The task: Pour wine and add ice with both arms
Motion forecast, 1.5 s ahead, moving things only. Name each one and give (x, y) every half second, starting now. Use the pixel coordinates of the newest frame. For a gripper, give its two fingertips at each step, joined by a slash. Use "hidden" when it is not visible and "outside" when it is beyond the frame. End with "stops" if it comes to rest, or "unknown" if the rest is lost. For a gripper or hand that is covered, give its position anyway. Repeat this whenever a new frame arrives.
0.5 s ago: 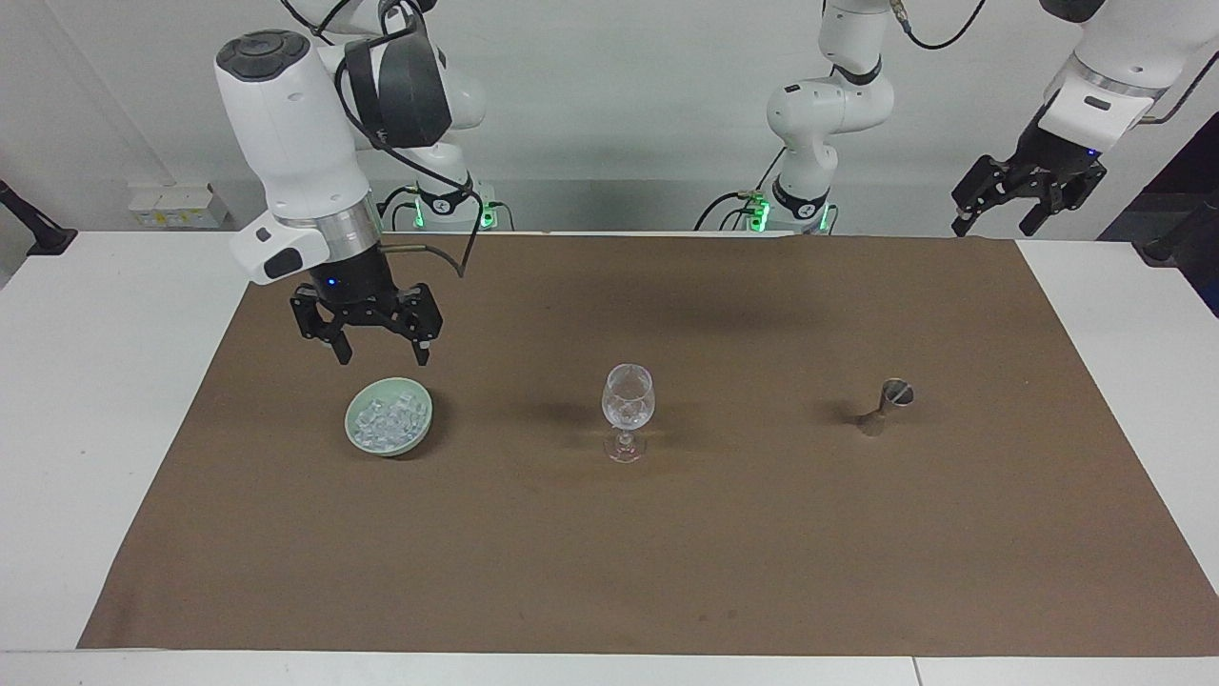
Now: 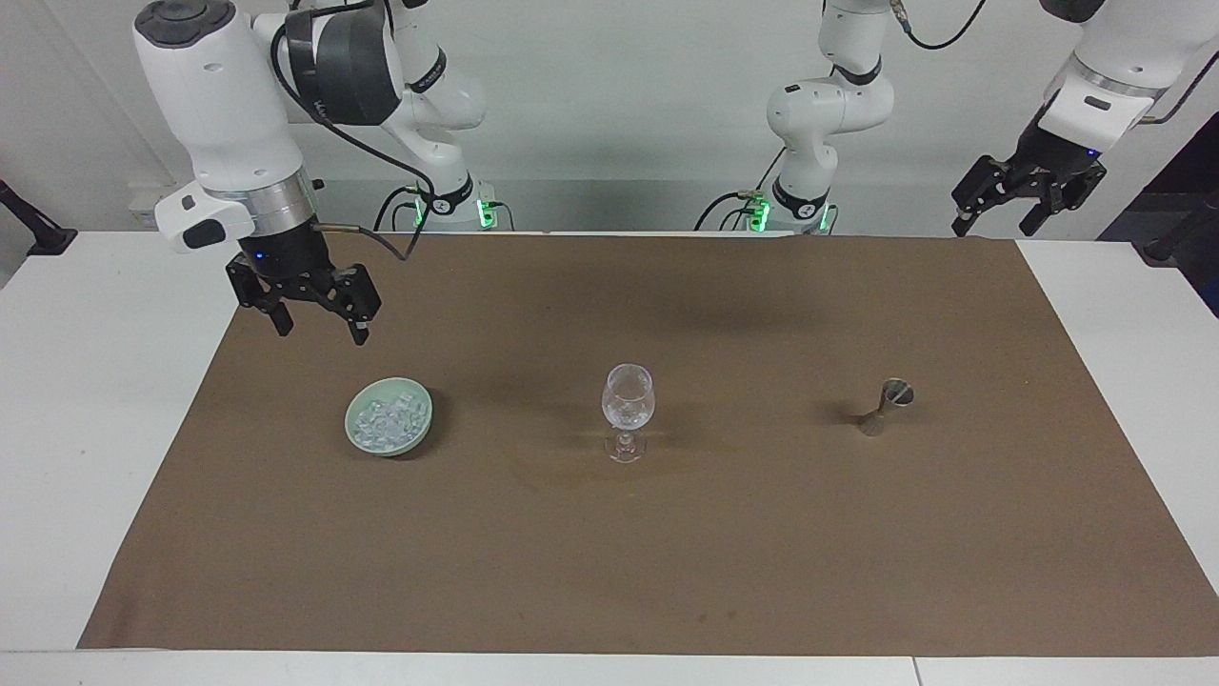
robot's right gripper: (290, 330)/(360, 338) (301, 316)/(369, 323) (304, 311)/(371, 318) (298, 294)/(367, 299)

